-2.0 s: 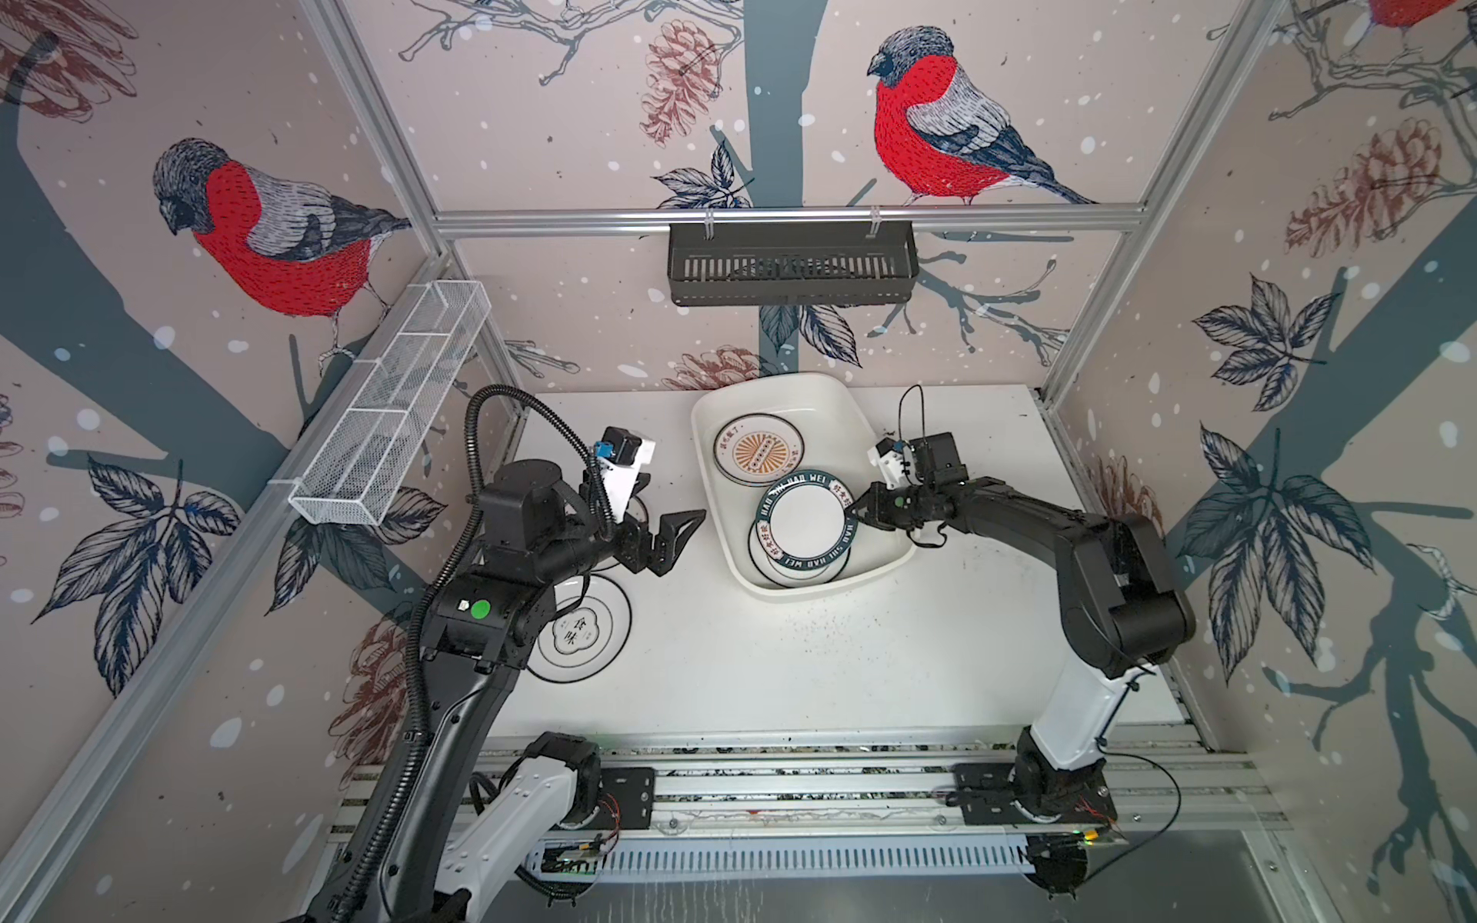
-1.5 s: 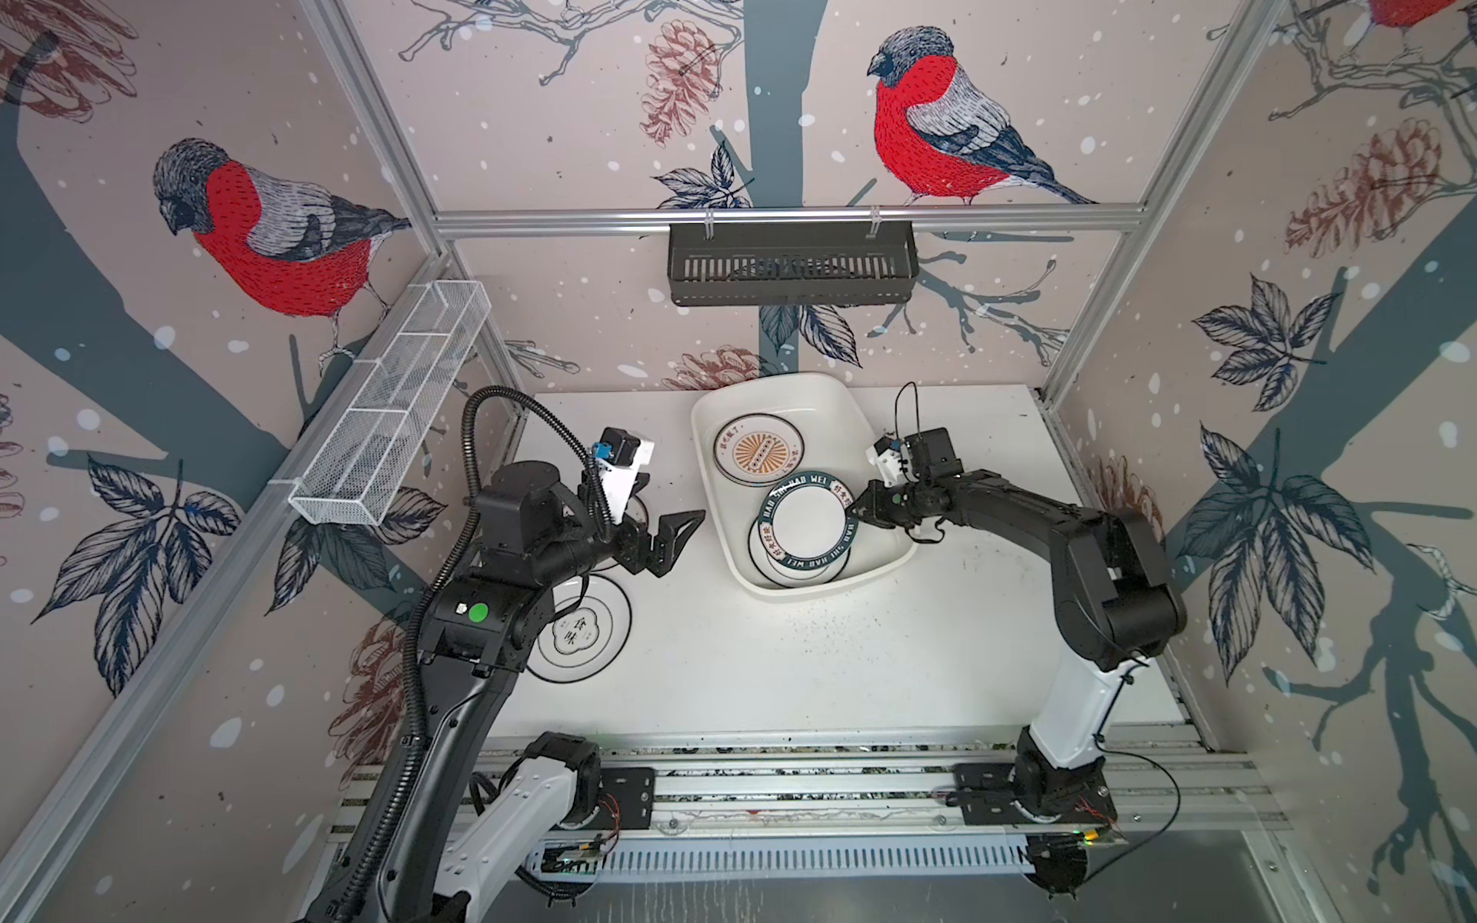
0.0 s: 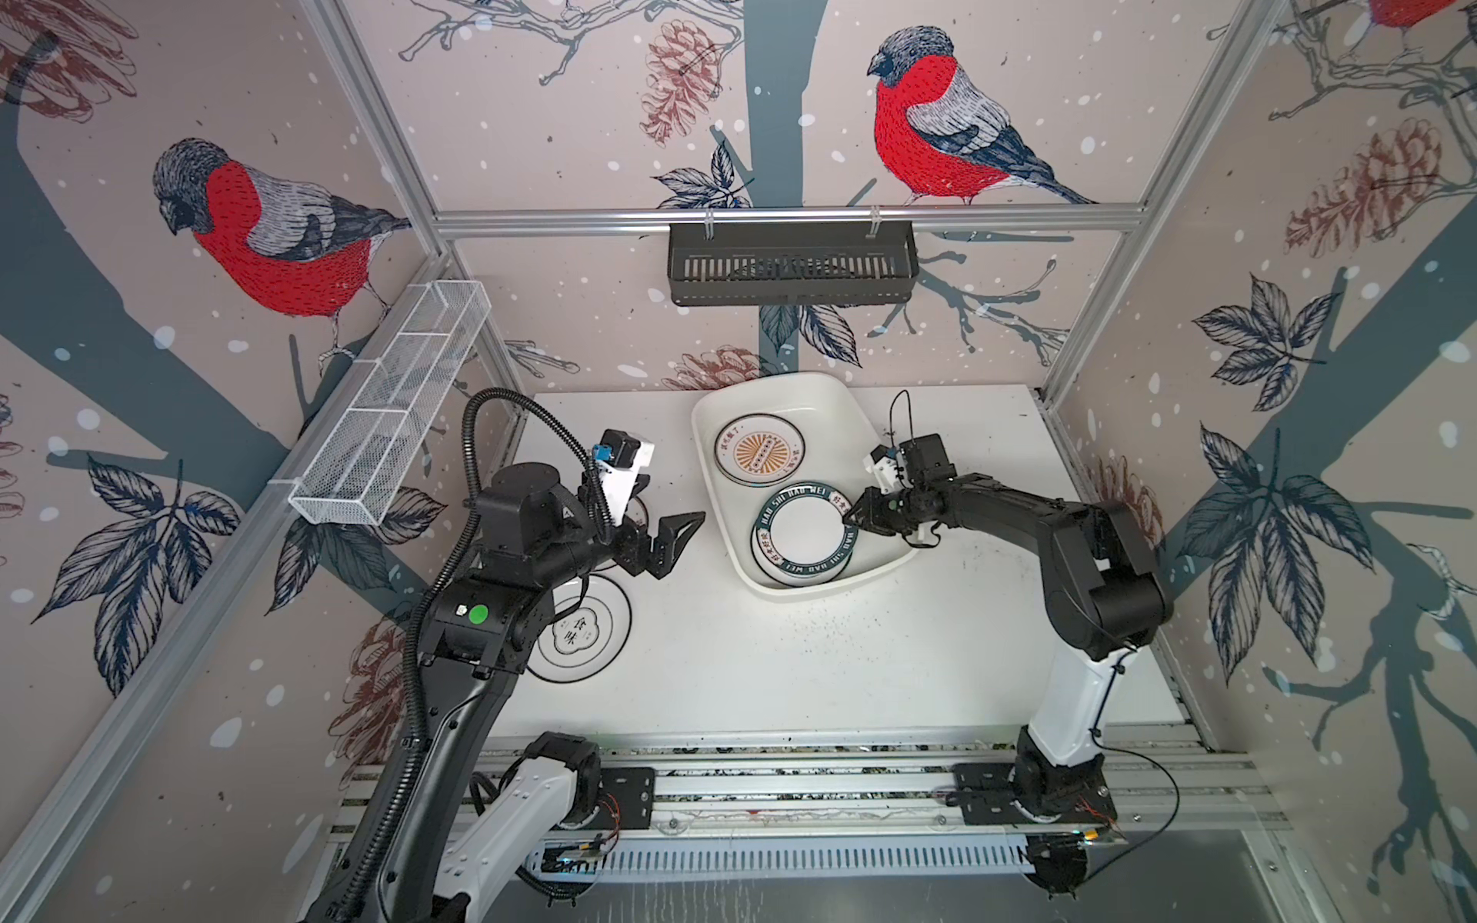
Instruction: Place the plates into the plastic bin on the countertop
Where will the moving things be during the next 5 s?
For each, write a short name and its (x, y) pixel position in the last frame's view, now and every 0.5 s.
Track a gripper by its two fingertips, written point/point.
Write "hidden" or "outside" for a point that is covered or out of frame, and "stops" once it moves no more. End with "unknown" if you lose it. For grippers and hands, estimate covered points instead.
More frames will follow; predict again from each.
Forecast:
robot's left gripper: (650, 478)/(702, 514) (650, 481)/(702, 516) (650, 481)/(702, 517) (649, 481)/(701, 518) (651, 485)/(702, 520) (653, 482)/(704, 517) (653, 482)/(704, 516) (650, 480)/(702, 514) (623, 482)/(682, 503) (622, 490)/(679, 506) (601, 500)/(655, 514)
robot's right gripper: (844, 515)/(850, 517) (845, 515)/(852, 517) (846, 516)/(854, 519) (850, 502)/(860, 504) (829, 477)/(840, 478) (835, 485)/(846, 486) (835, 496)/(846, 497) (841, 483)/(852, 484) (871, 472)/(884, 474) (892, 528)/(904, 529) (885, 538)/(898, 539)

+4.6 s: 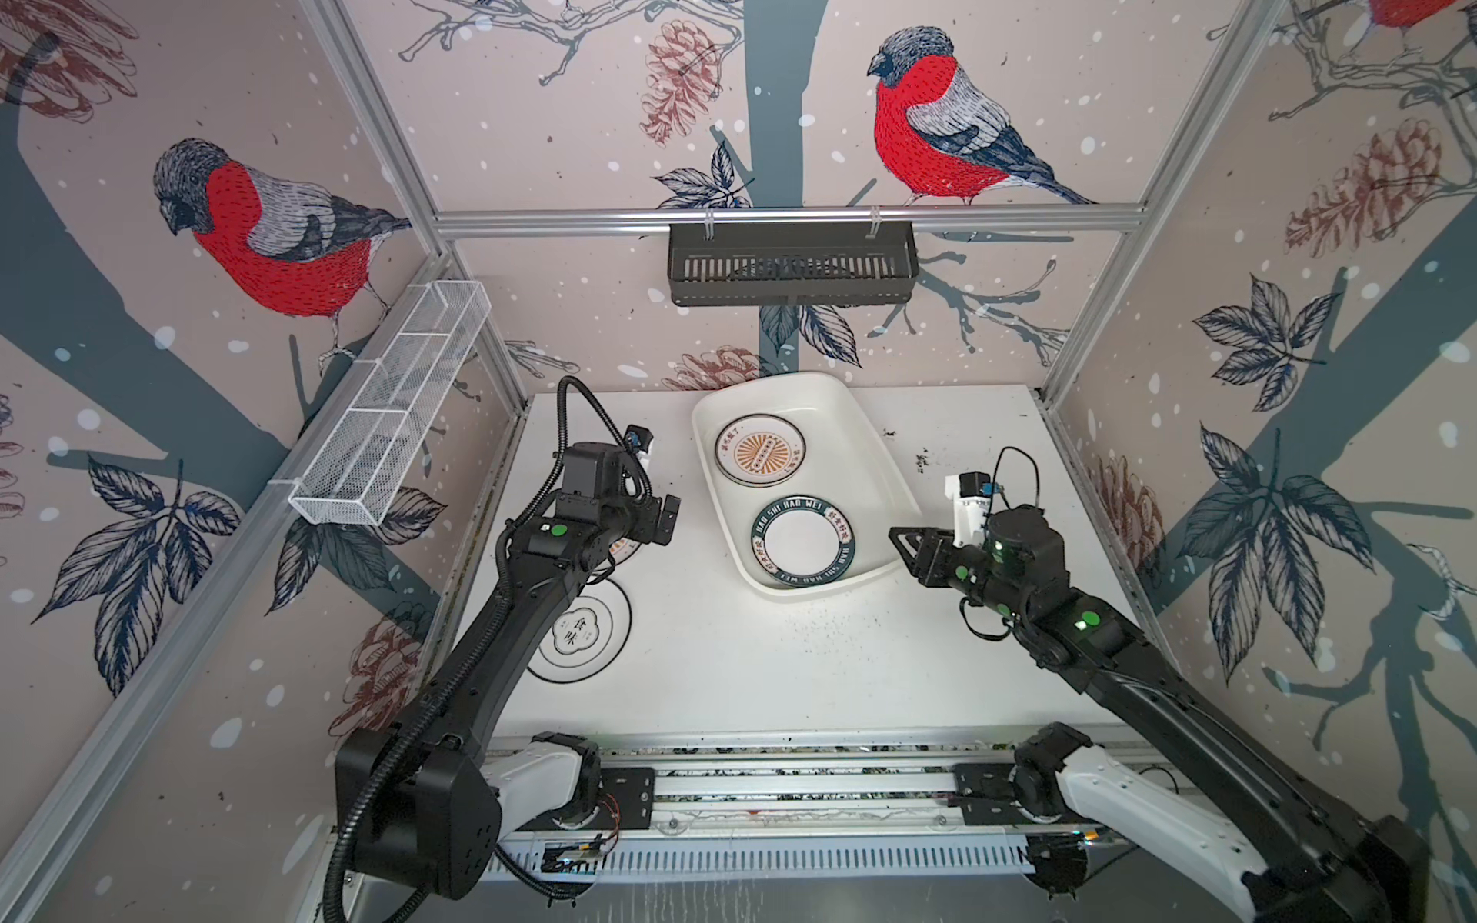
orange sunburst plate: (598, 528) (598, 528) (598, 528) (598, 528) (598, 528) (603, 527) (616, 523) (629, 520) (642, 519) (652, 519) (656, 519)
robot's left gripper: (617, 487)/(674, 504) (601, 501)/(655, 515) (578, 508)/(632, 514) (551, 527)/(605, 522) (539, 542)/(591, 529) (552, 544)/(597, 529) (571, 533)/(609, 519) (590, 524)/(621, 513) (599, 526)/(621, 517) (609, 528)/(623, 522) (612, 528)/(621, 524)
robot's right gripper: (891, 533)/(904, 535) (883, 539)/(896, 540) (869, 541)/(882, 542) (864, 546)/(876, 547) (856, 545)/(867, 547) (848, 545)/(860, 546) (846, 546)/(857, 548) stops

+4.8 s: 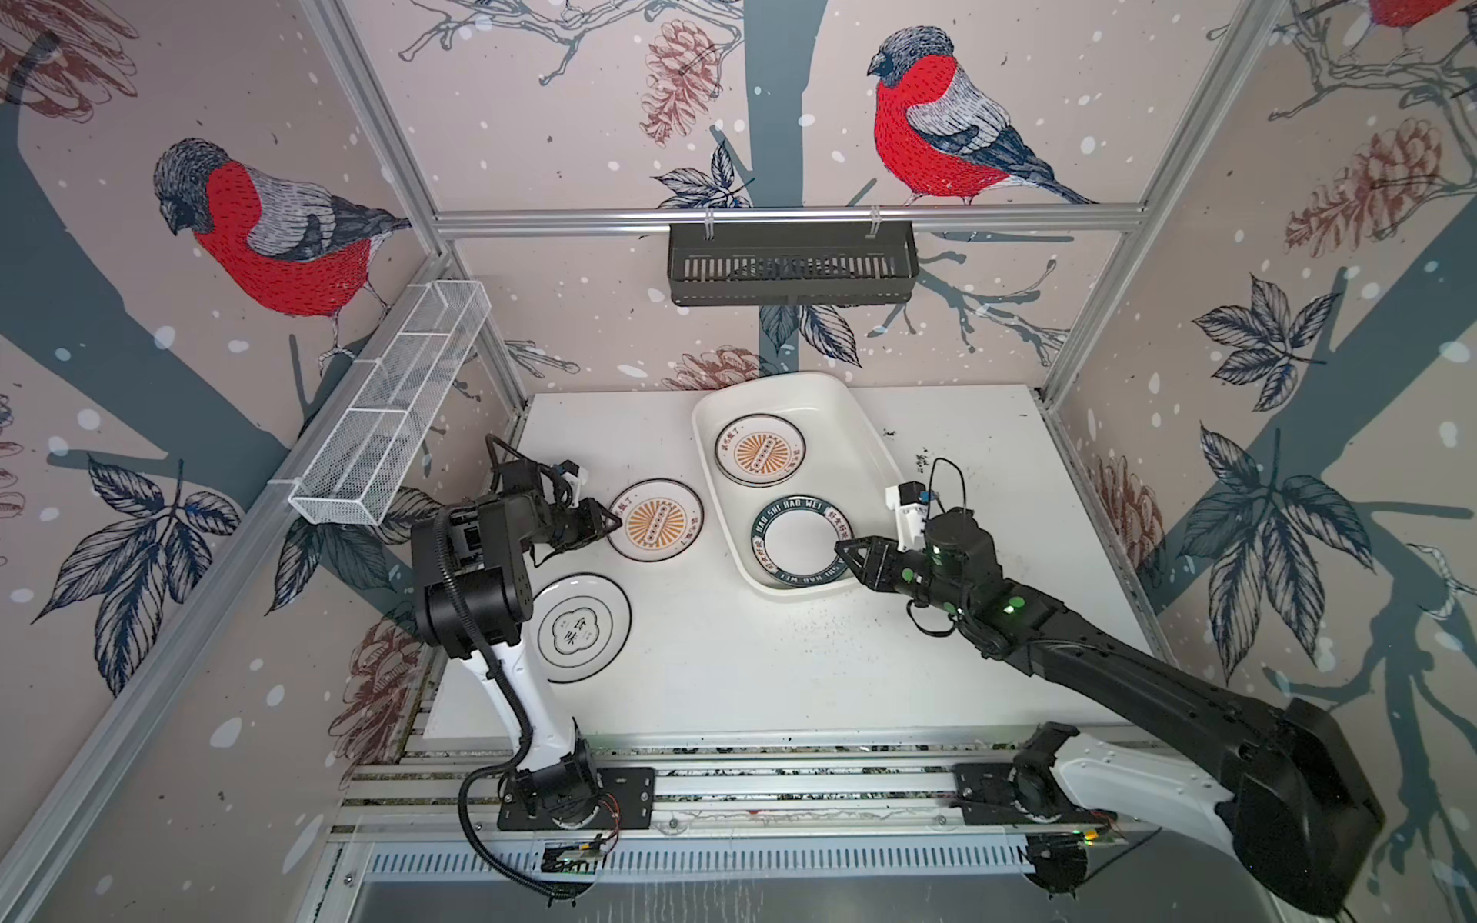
orange sunburst plate: (655, 519) (658, 519) (657, 518) (652, 511) (646, 503) (638, 489) (640, 475) (650, 462) (693, 475) (725, 493) (729, 496)
robot's left gripper: (611, 528)/(622, 523) (614, 530)/(619, 527) (618, 525)/(620, 524) (609, 518)/(610, 516) (601, 502)/(603, 501) (592, 488)/(594, 487) (585, 472)/(588, 471) (597, 459)/(599, 459) (642, 463)/(644, 462) (675, 474)/(677, 474) (680, 477)/(682, 477)
robot's right gripper: (837, 545)/(847, 547) (837, 547)/(846, 550) (836, 547)/(846, 549) (835, 545)/(845, 547) (835, 545)/(844, 547) (826, 541)/(837, 543) (811, 530)/(821, 532) (792, 517)/(803, 518) (779, 504)/(790, 505) stops

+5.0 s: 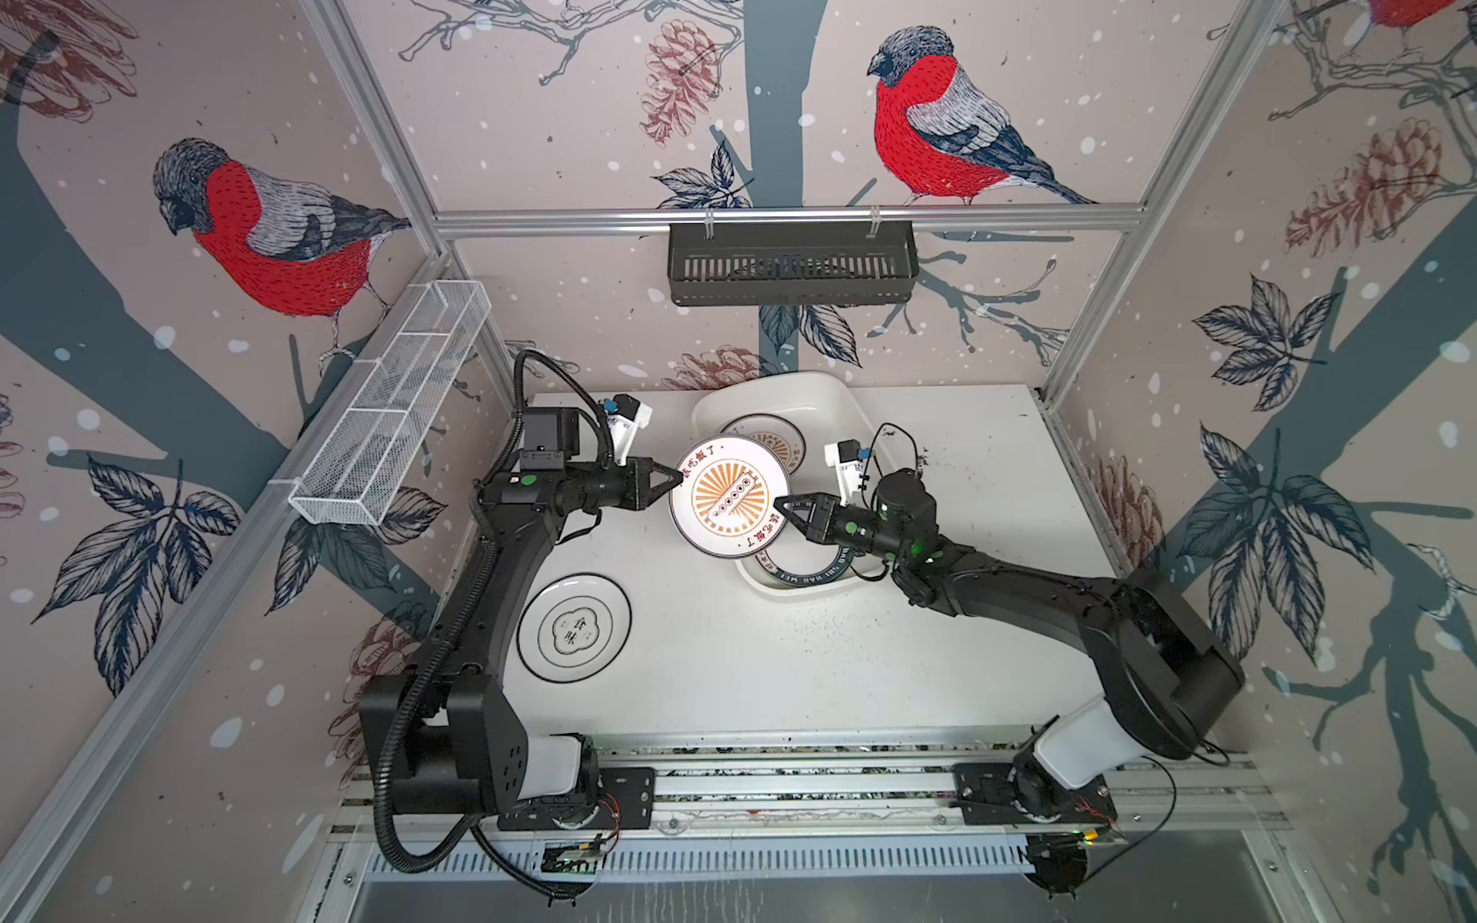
orange sunburst plate: (729, 496) (731, 492) (761, 482) (797, 486) (810, 510) (810, 519) (810, 521) stops
robot's left gripper: (680, 476)/(682, 477) (676, 475)/(687, 477) (645, 452)/(679, 458) (636, 451)/(673, 463) (640, 466)/(676, 480) stops
robot's right gripper: (778, 503)/(780, 503) (777, 499)/(777, 499) (804, 482)/(804, 482) (846, 486)/(847, 486) (851, 502)/(852, 502) stops

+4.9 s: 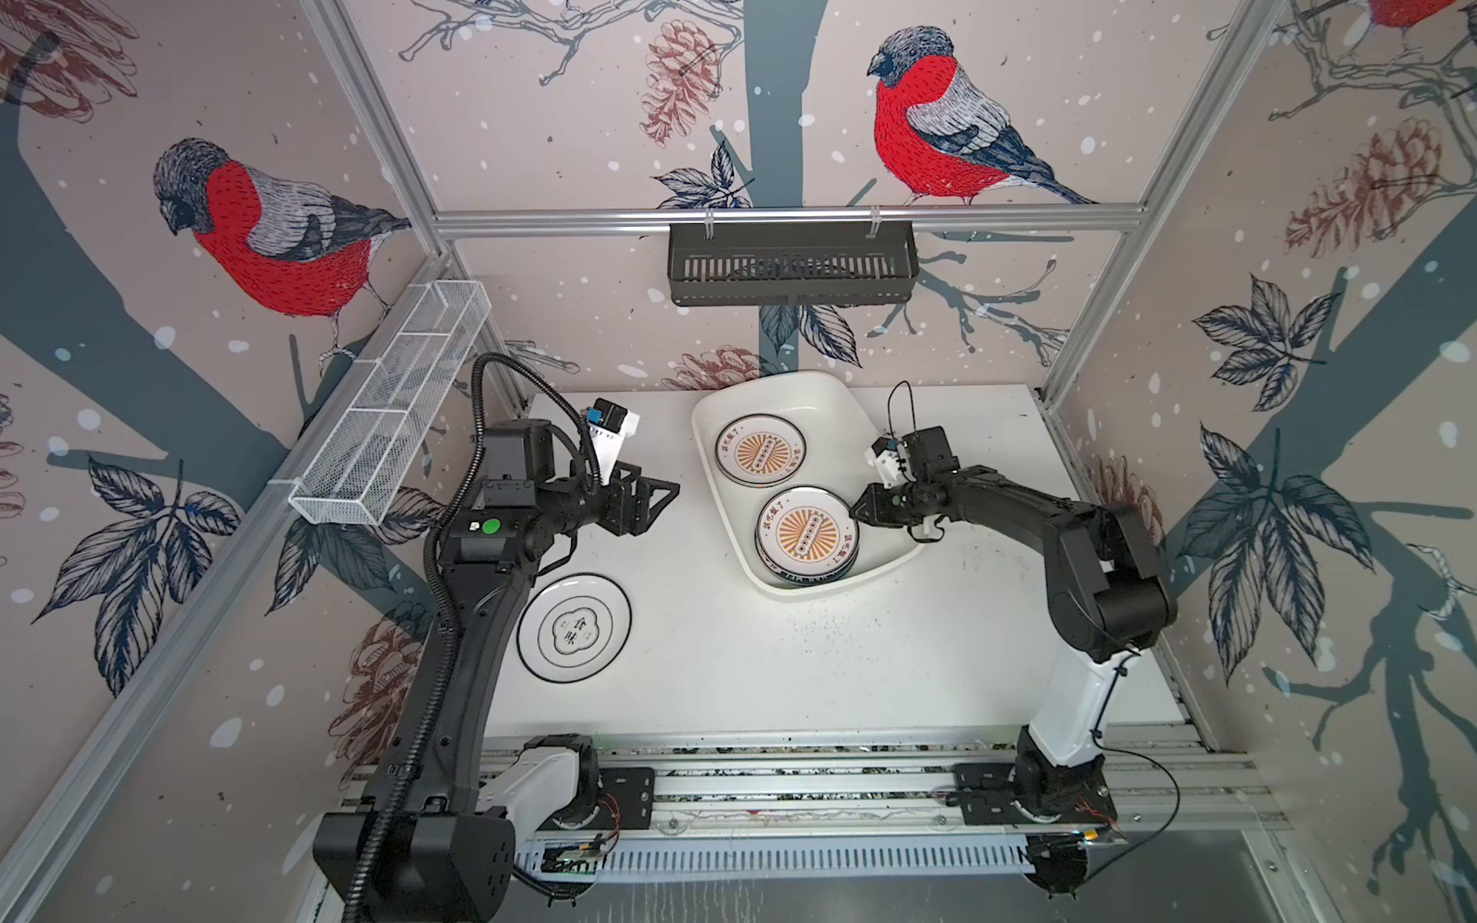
white plate with thin black rim: (575, 628) (575, 628) (575, 628) (575, 628) (575, 628) (575, 628) (575, 628) (590, 609) (616, 580) (626, 567) (628, 565)
robot's left gripper: (641, 470)/(677, 488) (636, 477)/(675, 495) (594, 507)/(647, 526) (567, 555)/(617, 586) (545, 609)/(576, 661) (508, 638)/(532, 692) (502, 635)/(526, 687) (510, 618)/(537, 666) (536, 582)/(568, 625) (559, 564)/(595, 601) (562, 539)/(607, 564)

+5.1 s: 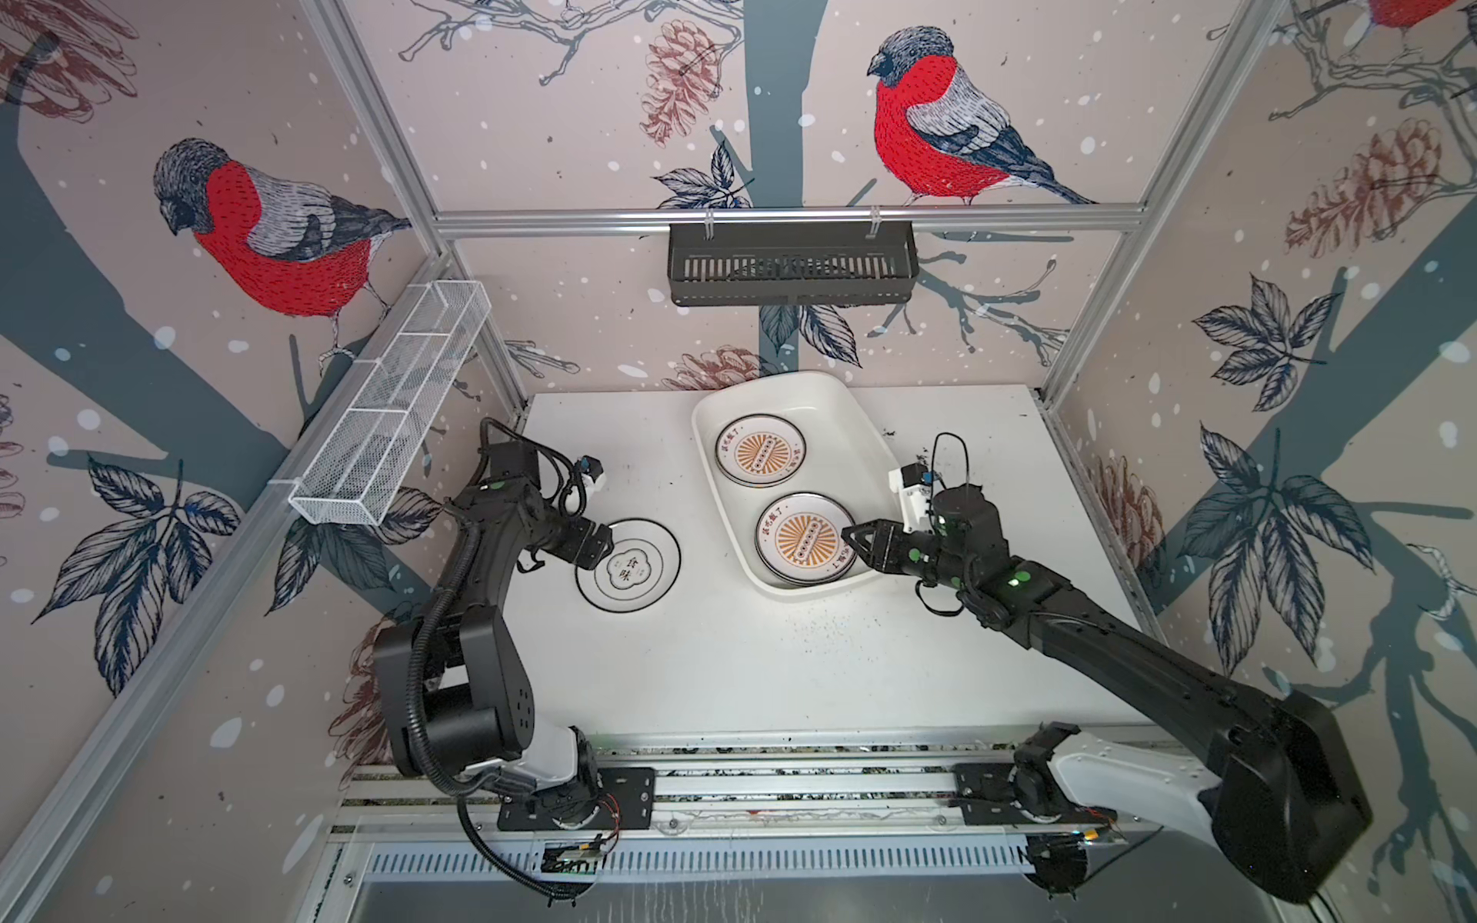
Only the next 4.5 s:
white plate with thin black rim: (628, 565) (628, 565) (628, 565) (632, 565) (639, 565) (646, 565) stops
robot's left gripper: (567, 529)/(611, 549) (573, 539)/(608, 542) (569, 557)/(602, 555) (578, 564)/(605, 559) (592, 563)/(610, 559) (602, 563)/(613, 560) (606, 565)/(613, 563) stops

